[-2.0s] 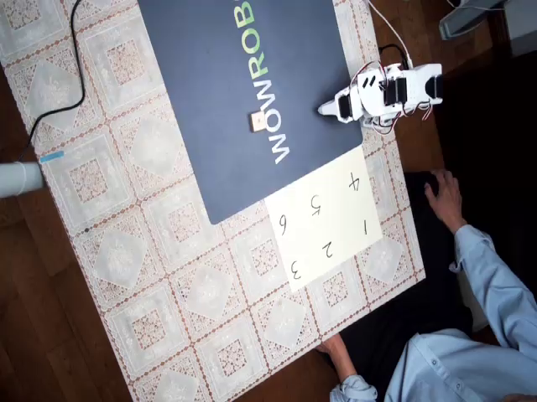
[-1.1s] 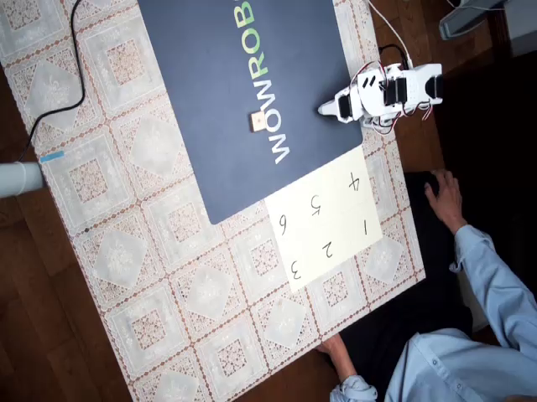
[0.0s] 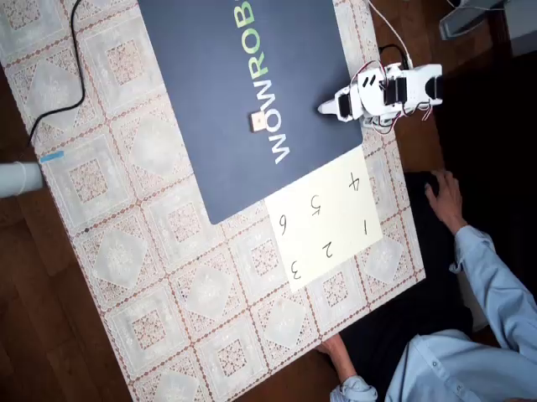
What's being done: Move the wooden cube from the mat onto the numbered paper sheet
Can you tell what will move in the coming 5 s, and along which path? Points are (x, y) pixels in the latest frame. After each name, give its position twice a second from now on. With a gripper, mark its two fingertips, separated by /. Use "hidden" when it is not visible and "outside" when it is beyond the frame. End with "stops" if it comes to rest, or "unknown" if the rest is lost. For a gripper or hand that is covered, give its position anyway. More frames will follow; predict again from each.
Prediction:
wooden cube: (258, 121) (258, 121) (258, 121) (258, 121) (258, 121) (258, 121) (260, 122) (294, 168) (328, 213) (347, 233) (356, 236)
gripper: (318, 109)/(318, 109) (308, 97)/(307, 97) (279, 98)/(268, 95) (272, 105)/(251, 105) (268, 117)/(251, 121) (269, 122)/(256, 125) (266, 121)/(259, 124) (284, 119)/(277, 120) (320, 207)/(316, 213) (369, 226)/(369, 236) (359, 211)/(358, 221)

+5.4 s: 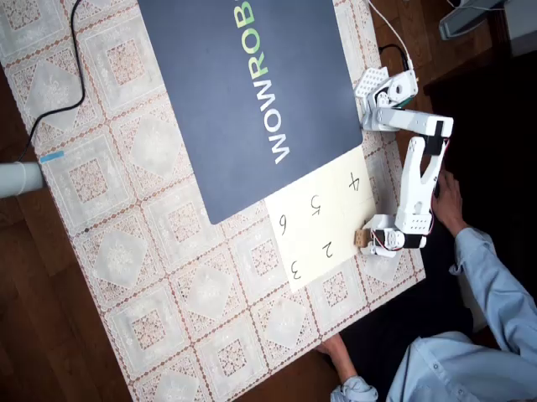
gripper: (363, 234)/(362, 243) (368, 229)/(368, 239) (368, 227)/(367, 240) (375, 232)/(375, 250) (342, 191)/(341, 192) (321, 113)/(321, 113) (322, 100)/(322, 100) (322, 96)/(322, 96) (312, 111)/(312, 111) (322, 129)/(322, 129) (326, 132)/(326, 132)

